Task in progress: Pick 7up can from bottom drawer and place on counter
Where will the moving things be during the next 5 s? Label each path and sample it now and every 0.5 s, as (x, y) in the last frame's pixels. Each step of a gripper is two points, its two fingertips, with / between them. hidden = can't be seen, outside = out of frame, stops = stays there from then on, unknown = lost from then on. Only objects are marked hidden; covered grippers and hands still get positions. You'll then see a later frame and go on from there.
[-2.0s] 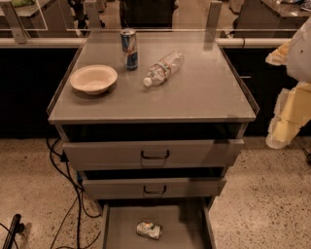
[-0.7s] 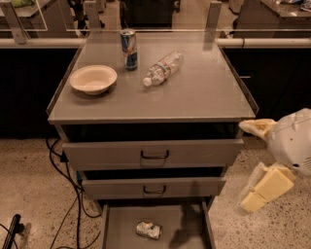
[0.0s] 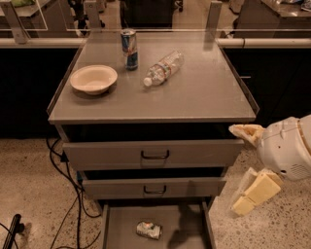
robot gripper: (231, 128)/(232, 213) (222, 147)/(214, 224) (213, 162)/(201, 231) (207, 170)/(195, 234) (205, 172)/(192, 234) (198, 179)/(185, 240) (194, 182)/(178, 240) (192, 183)/(175, 238) (190, 183)/(174, 239) (191, 189)/(176, 243) (191, 192)/(176, 244)

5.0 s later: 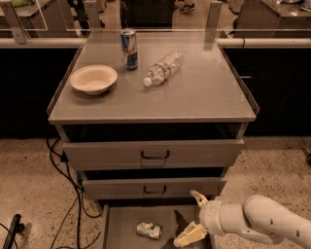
robot gripper: (191, 192)/(176, 244) (190, 198)/(172, 247) (188, 203)/(168, 247) (186, 205)/(165, 247) (183, 205)/(162, 247) (180, 204)/(158, 247) (177, 203)/(155, 245) (181, 204)/(159, 244) (181, 202)/(163, 240) (180, 202)/(163, 241) (177, 203)/(161, 242)

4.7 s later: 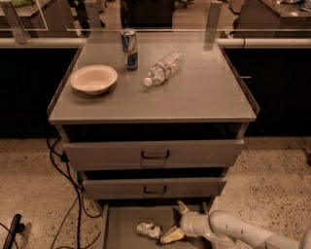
robot gripper: (179, 202)/(163, 241) (175, 203)/(159, 243) (172, 205)/(156, 245) (169, 205)/(154, 245) (166, 205)/(152, 246) (162, 205)/(151, 246) (157, 204)/(151, 247) (157, 206)/(152, 247) (160, 210)/(151, 247) (158, 209)/(150, 247) (157, 210)/(149, 247)

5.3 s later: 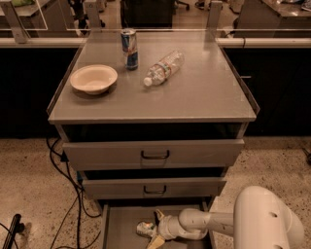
silver 7up can: (149, 231) (149, 231) (148, 231) (147, 232) (147, 232) (147, 232) (147, 231) (150, 228) (159, 224) (169, 220) (174, 216)
robot gripper: (157, 211)/(149, 247) (155, 213)/(148, 247) (152, 219)/(147, 245) (149, 223)/(145, 241) (149, 223)/(145, 240) (149, 223)/(145, 240) (150, 221)/(146, 239) (153, 218)/(149, 237) (160, 214)/(159, 233) (169, 209)/(170, 229) (173, 205)/(175, 226)

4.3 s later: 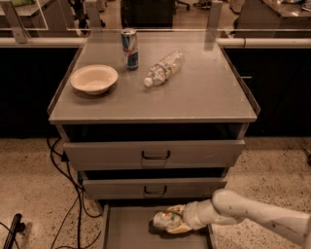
silver 7up can: (167, 221) (172, 218) (178, 214) (181, 211) (183, 206) (185, 186) (183, 178) (178, 177) (176, 167) (175, 152) (174, 137)
robot gripper: (167, 210)/(168, 231) (172, 206)/(173, 227) (177, 203)/(179, 224) (179, 199)/(182, 221) (180, 193)/(184, 217) (181, 172)/(187, 197) (179, 164)/(185, 190) (175, 162)/(180, 190) (173, 152)/(177, 180) (172, 137)/(177, 165) (172, 123)/(176, 150)

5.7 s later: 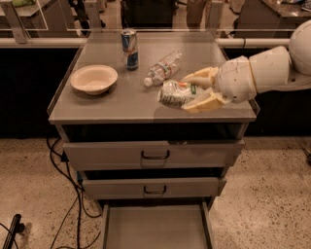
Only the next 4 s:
silver 7up can: (182, 96) (184, 93) (183, 91) (183, 90) (186, 90) (188, 90) (189, 90) (186, 94) (177, 105)
robot gripper: (182, 80)/(184, 107) (186, 80)/(183, 105) (186, 79)/(181, 103) (186, 78)/(181, 102) (188, 78)/(182, 101) (190, 78)/(184, 100) (191, 78)/(185, 100) (194, 76)/(186, 105) (204, 69)/(192, 122)

